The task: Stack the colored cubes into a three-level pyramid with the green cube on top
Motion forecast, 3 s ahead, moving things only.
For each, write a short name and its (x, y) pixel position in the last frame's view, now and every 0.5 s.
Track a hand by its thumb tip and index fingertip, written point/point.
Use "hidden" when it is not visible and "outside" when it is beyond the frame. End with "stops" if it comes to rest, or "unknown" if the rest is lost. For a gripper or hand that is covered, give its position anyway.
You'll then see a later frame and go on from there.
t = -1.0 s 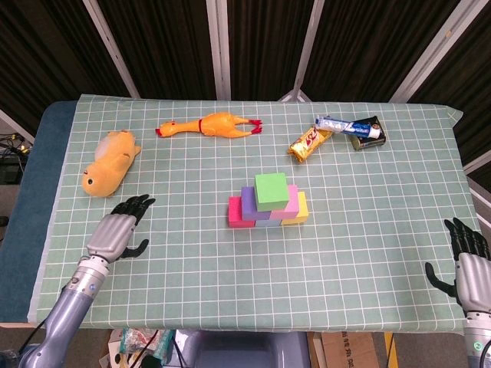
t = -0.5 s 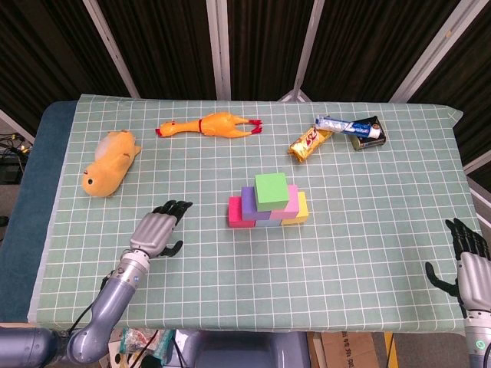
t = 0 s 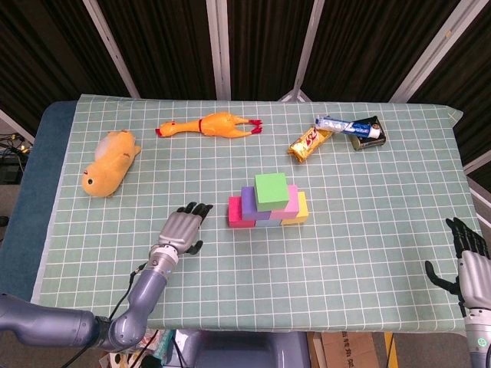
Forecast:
left robot hand: (201, 242)/(212, 206) (209, 242)/(220, 206) (207, 243)/(218, 208) (213, 244)/(225, 209) (217, 244)/(228, 209) (212, 241)/(223, 205) (185, 239)/(194, 194)

